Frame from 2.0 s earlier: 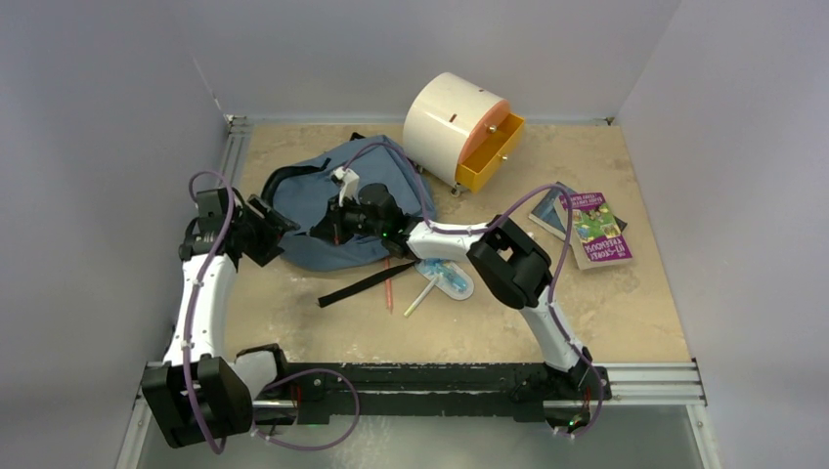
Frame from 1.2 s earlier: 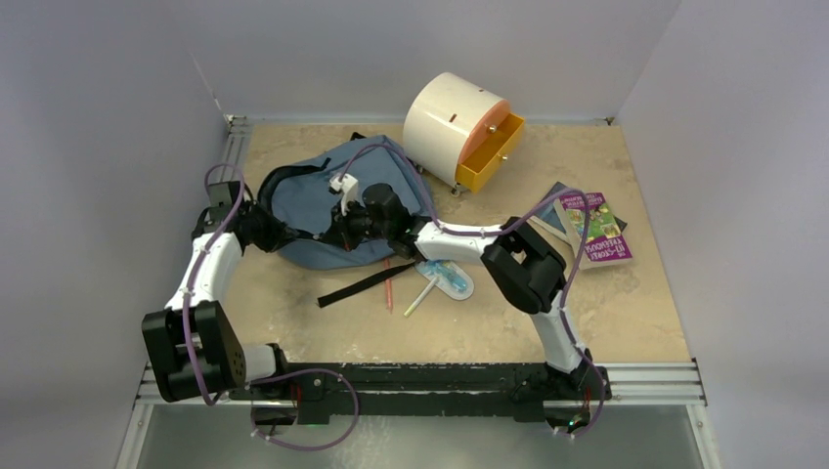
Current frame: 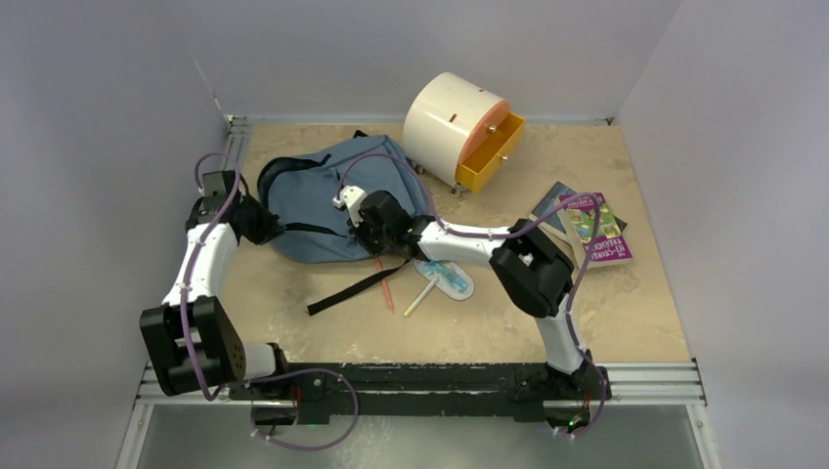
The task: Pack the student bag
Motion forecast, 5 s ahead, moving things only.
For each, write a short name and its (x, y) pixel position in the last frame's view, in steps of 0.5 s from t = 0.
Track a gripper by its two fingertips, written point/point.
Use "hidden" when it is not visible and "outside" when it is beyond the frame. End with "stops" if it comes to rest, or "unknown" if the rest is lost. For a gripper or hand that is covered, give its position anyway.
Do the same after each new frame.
robot's right gripper: (363, 240)/(363, 240) (358, 234)/(368, 224) (320, 236)/(329, 220) (298, 243)/(305, 226) (301, 234)/(307, 220) (306, 222)/(306, 222) (325, 211)/(325, 211) (368, 210)/(368, 210) (387, 213)/(387, 213) (397, 214)/(397, 214) (401, 218)/(403, 218)

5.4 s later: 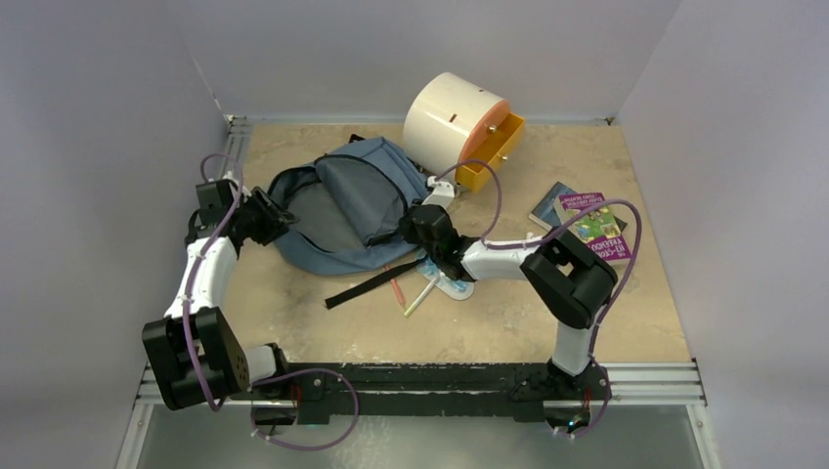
purple Treehouse book: (595, 231) (595, 231) (595, 231) (595, 231) (595, 231) (595, 231) (595, 231) (595, 231) (594, 231) (594, 229) (600, 214)
robot's left gripper: (289, 227)/(298, 218) (308, 206)/(316, 201) (309, 200)/(317, 195) (342, 203)/(351, 200) (386, 205)/(396, 207) (402, 202)/(420, 208) stops
robot's right gripper: (402, 219)/(407, 219) (410, 201)/(420, 202) (463, 192)/(475, 197) (537, 185)/(554, 207) (600, 213)/(608, 244) (611, 231)/(618, 264) (611, 236)/(615, 270) (616, 238)/(617, 269) (608, 234)/(609, 261) (605, 244)/(604, 254) (618, 229)/(618, 234)

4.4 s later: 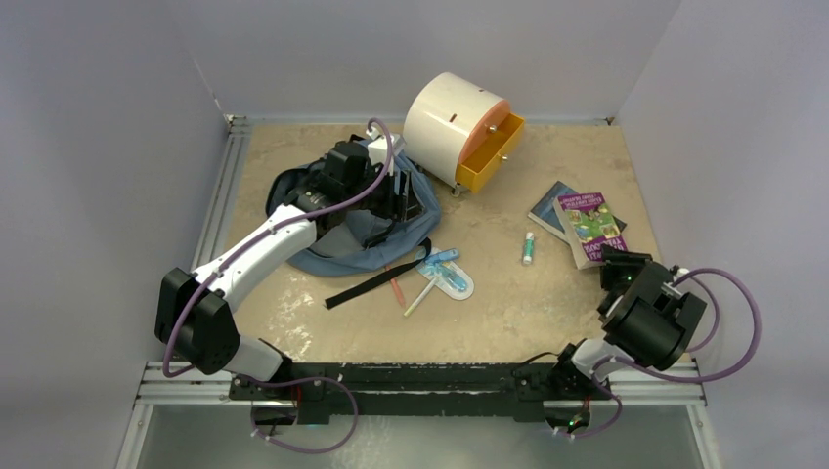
purple Treehouse book: (593, 231) (600, 219) (605, 181) (564, 129) (488, 133) (465, 148) (446, 160) (442, 155) (436, 151) (434, 149) (432, 156)
robot's left gripper: (406, 204)/(424, 210) (403, 205)/(422, 211) (394, 197)/(415, 204) (362, 163)/(385, 164) (379, 146)/(396, 160) (385, 146)/(398, 163) (397, 155)/(401, 171) (406, 162)/(410, 173) (407, 162)/(412, 168) stops
robot's right gripper: (604, 244)/(603, 257) (615, 232)/(615, 237) (622, 194)/(624, 199) (596, 135)/(599, 137) (520, 134)/(522, 134) (491, 144)/(491, 143) (488, 153)/(487, 151) (480, 148)/(480, 147) (476, 143)/(478, 142) (474, 140)/(476, 139) (476, 139)/(484, 137)

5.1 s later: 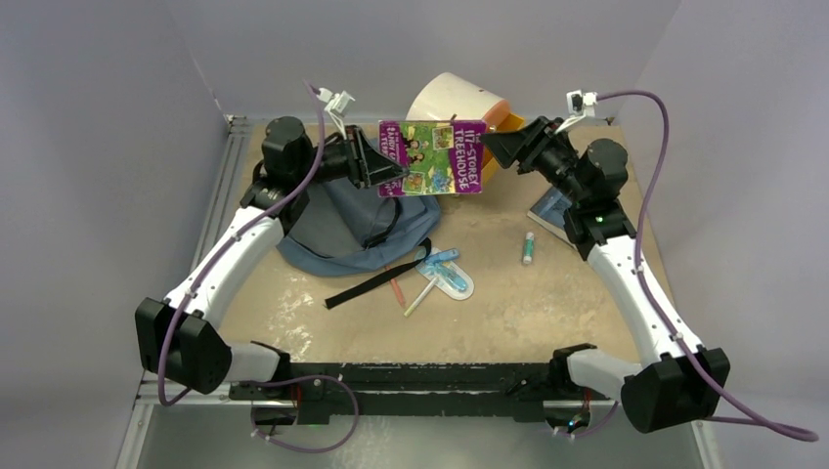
purple Treehouse book: (431, 158) (361, 174) (281, 183) (257, 171) (258, 166) (266, 169) (277, 179) (290, 186) (301, 192) (321, 197) (326, 190)
robot's left gripper: (404, 167)/(408, 168) (348, 184)/(356, 181) (274, 188)/(285, 184) (250, 185)/(261, 181) (250, 184)/(262, 180) (254, 183)/(266, 179) (267, 191)/(278, 187) (290, 197)/(300, 193) (293, 202)/(300, 196) (315, 205)/(320, 198) (325, 197)/(329, 190)
robot's right gripper: (482, 134)/(495, 134) (469, 144)/(488, 144) (357, 185)/(379, 176) (323, 205)/(354, 187) (331, 216)/(357, 194) (349, 213)/(364, 197) (357, 205)/(357, 205) (359, 183)/(359, 183) (359, 186)/(359, 186) (358, 180)/(358, 180) (356, 178)/(356, 178)

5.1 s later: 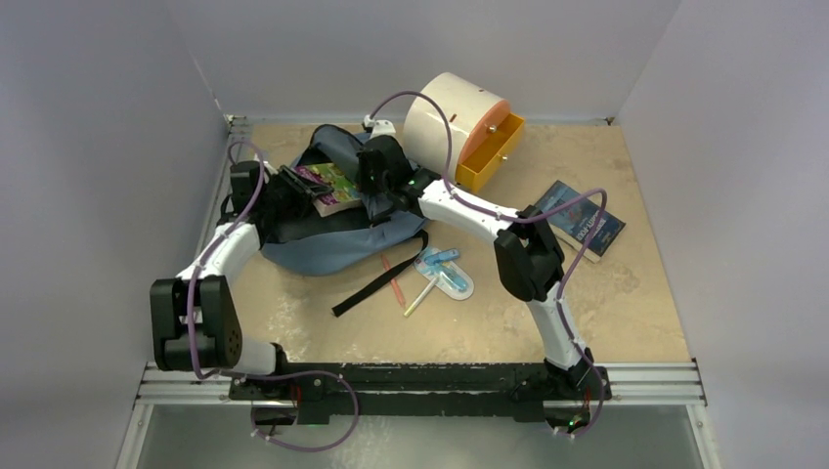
purple Treehouse book: (328, 188) (339, 184) (345, 181) (348, 185) (351, 193) stops
robot's left gripper: (328, 194)/(331, 188) (347, 191)/(349, 185) (357, 185)/(360, 179) (344, 194)/(357, 178) (318, 191)/(339, 175) (316, 193)/(339, 178) (319, 212)/(344, 202) (303, 210)/(331, 207) (281, 199)/(310, 198) (263, 193)/(291, 188) (269, 188)/(297, 179)
robot's right gripper: (356, 178)/(356, 178) (357, 176)/(357, 176) (360, 173)/(360, 173) (359, 174)/(359, 174) (360, 176)/(360, 176) (360, 175)/(361, 175) (360, 176)/(361, 175) (359, 176)/(362, 175) (358, 178)/(363, 177) (354, 186)/(360, 185) (344, 205)/(361, 200)

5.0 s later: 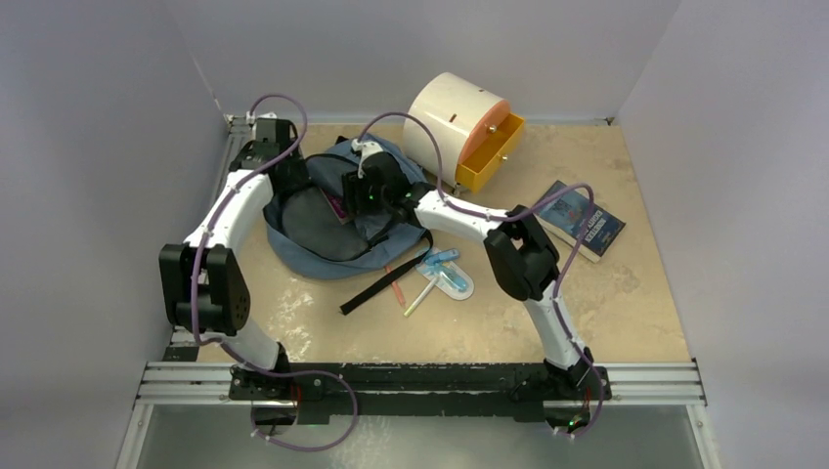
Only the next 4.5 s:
dark blue book: (576, 220) (576, 220) (576, 220) (576, 220) (576, 220) (576, 220) (574, 222) (561, 226) (529, 227) (508, 225)
green and white glue stick: hidden (528, 247) (528, 247) (528, 247) (528, 247) (528, 247) (528, 247) (527, 247) (498, 252) (468, 256)
robot's left gripper: (269, 187)/(297, 178) (279, 178)/(308, 168) (294, 180)/(321, 171) (348, 182)/(375, 180) (374, 196)/(401, 198) (369, 202)/(396, 205) (370, 205)/(397, 208) (375, 209)/(401, 212) (380, 212)/(405, 215) (387, 216)/(411, 218)
robot's right gripper: (344, 205)/(361, 200) (367, 178)/(387, 172) (469, 148)/(491, 154) (560, 163)/(579, 182) (570, 177)/(585, 197) (593, 174)/(608, 193) (593, 189)/(609, 208) (582, 201)/(595, 221) (544, 216)/(560, 233) (517, 220)/(535, 235)

